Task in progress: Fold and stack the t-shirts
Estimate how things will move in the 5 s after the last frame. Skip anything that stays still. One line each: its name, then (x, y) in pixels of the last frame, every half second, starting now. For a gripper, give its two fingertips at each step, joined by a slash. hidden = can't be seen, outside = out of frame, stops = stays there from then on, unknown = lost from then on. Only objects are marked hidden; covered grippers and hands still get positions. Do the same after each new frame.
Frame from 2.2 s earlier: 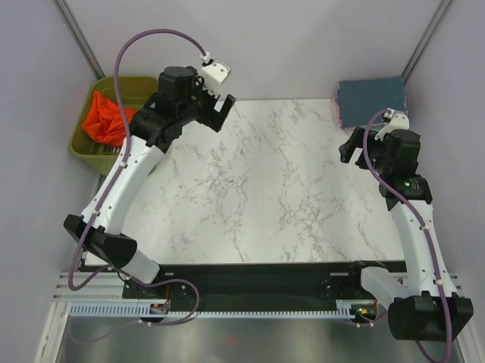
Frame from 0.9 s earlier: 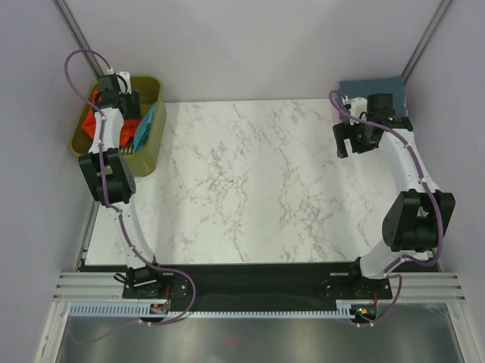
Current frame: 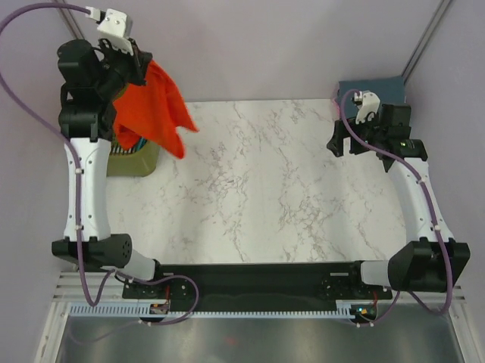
orange t-shirt: (150, 108) (189, 150) (195, 170) (191, 168) (196, 161) (222, 135) (261, 146) (282, 183) stops
robot's left gripper: (149, 53)/(149, 53) (165, 81)/(191, 92) (168, 153)/(189, 166) (172, 175)/(189, 187) (199, 178)/(199, 178) (225, 91)/(225, 91) (243, 74)/(265, 99) (216, 154)/(234, 169) (195, 126)/(219, 140) (189, 147)/(211, 159) (176, 144)/(199, 154)
robot's right gripper: (328, 145)/(351, 138) (325, 151)/(347, 145) (321, 158)/(342, 153) (322, 160)/(343, 154) (324, 163)/(345, 158) (327, 165)/(349, 162) (329, 162)/(351, 160) (319, 171)/(338, 168) (283, 181)/(298, 166) (271, 228)/(275, 208) (267, 245)/(267, 225)

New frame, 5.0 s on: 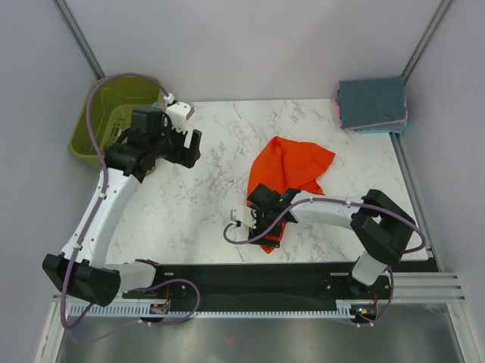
orange t-shirt: (282, 183) (266, 163) (247, 140) (229, 199) (229, 199) (229, 198) (230, 193) (261, 182) (281, 192) (284, 193) (286, 192)
robot's left gripper: (176, 144)/(199, 154) (176, 144)/(199, 154) (178, 144)/(200, 153) (176, 136)/(199, 146) (175, 140)/(198, 149) (162, 138)/(187, 146) (160, 136)/(185, 143) (196, 158)/(212, 168) (248, 160)/(262, 171) (259, 174)/(271, 181) (272, 163)/(283, 173)
robot's right gripper: (267, 246)/(267, 225) (259, 207)/(259, 207) (260, 59)/(260, 59) (259, 176)/(265, 155) (240, 231)/(241, 217) (234, 250)/(233, 236) (242, 225)/(242, 225) (296, 135)/(296, 135) (317, 161)/(317, 161) (325, 159)/(325, 159) (331, 157)/(331, 157)

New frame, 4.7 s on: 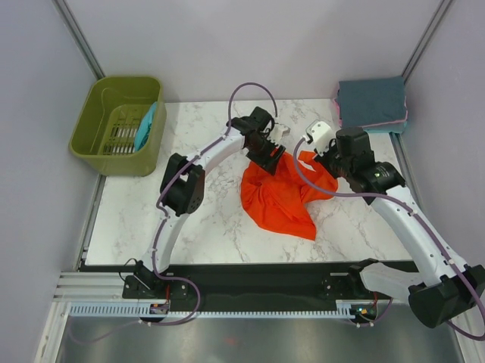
orange t-shirt: (284, 193) (286, 191) (286, 189) (286, 189) (286, 182) (285, 174) (284, 169) (284, 181) stops
robot's left gripper: (263, 166)/(274, 175) (271, 166)/(280, 176) (270, 164)/(278, 172) (272, 162)/(277, 167) (275, 165)/(275, 165) (223, 92)/(223, 92) (213, 118)/(213, 118) (218, 156)/(218, 156) (223, 154)/(223, 154) stops
robot's right gripper: (328, 159)/(328, 159) (332, 157)/(332, 157) (335, 156)/(335, 156) (337, 157)/(337, 157) (339, 156)/(339, 156) (362, 137)/(362, 137) (348, 161)/(348, 161) (329, 166)/(339, 164) (317, 192)/(324, 193) (321, 194)/(326, 195) (323, 195)/(329, 197)

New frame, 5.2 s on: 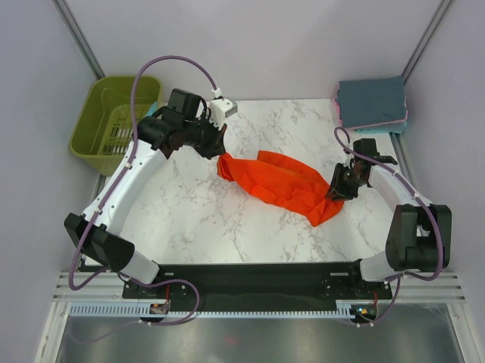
orange t-shirt: (283, 185) (283, 185) (283, 164) (293, 116) (316, 134) (300, 171) (281, 204) (263, 188) (263, 168) (263, 169) (265, 179)
robot's left gripper: (225, 151)/(225, 151) (225, 151)/(225, 151) (211, 129)/(211, 129) (184, 77)/(184, 77) (167, 85)/(167, 85) (142, 96)/(142, 96) (188, 138)/(188, 138) (185, 123)/(185, 123) (189, 114)/(189, 114) (188, 117)/(188, 117) (187, 141)/(187, 141)
robot's right gripper: (325, 197)/(331, 199) (328, 197)/(328, 197) (347, 138)/(347, 138) (406, 73)/(406, 73) outside outside (381, 96)/(381, 96) (312, 99)/(312, 99) (313, 93)/(313, 93) (329, 104)/(329, 104) (332, 127)/(332, 127)

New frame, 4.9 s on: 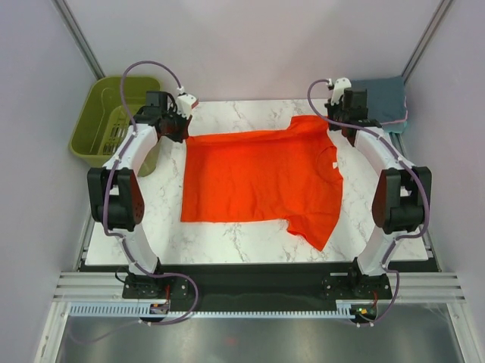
orange t-shirt: (264, 177) (265, 185) (265, 186) (265, 187) (265, 187) (263, 184) (263, 184) (263, 184) (263, 184) (263, 180) (262, 174)
robot's left gripper: (187, 136)/(187, 136) (186, 155)/(186, 155) (173, 156)/(189, 163) (178, 147)/(198, 151) (188, 157)/(206, 159) (188, 146)/(207, 149) (187, 140)/(205, 144) (187, 118)/(207, 122) (197, 161)/(215, 162) (199, 151)/(217, 152) (198, 147)/(217, 148)
robot's right gripper: (332, 119)/(332, 119) (332, 145)/(332, 145) (323, 163)/(331, 160) (316, 151)/(324, 148) (313, 147)/(321, 145) (315, 149)/(323, 147) (313, 148)/(321, 146) (312, 148)/(320, 146) (312, 148)/(320, 146) (312, 146)/(320, 144) (311, 138)/(319, 135)

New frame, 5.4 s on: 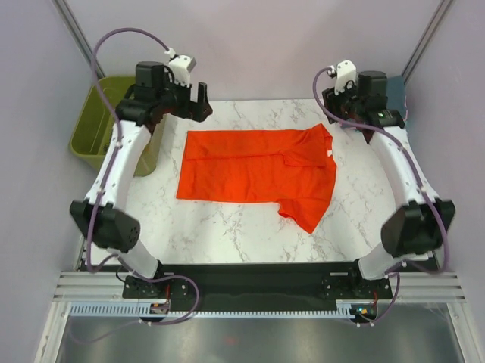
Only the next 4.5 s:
robot's left gripper: (188, 103)/(211, 111) (193, 151)/(212, 159) (183, 154)/(203, 161) (180, 155)/(200, 162) (179, 155)/(199, 162) (178, 155)/(199, 162) (178, 184)/(199, 187) (171, 194)/(189, 190) (175, 199)/(190, 195) (181, 197)/(184, 196)
robot's right gripper: (323, 111)/(335, 105) (322, 206)/(328, 194) (310, 238)/(311, 226) (306, 236)/(307, 224) (309, 241)/(310, 229) (309, 235)/(309, 231) (310, 220)/(310, 220) (312, 205)/(312, 205) (315, 204)/(315, 204) (320, 204)/(320, 204)

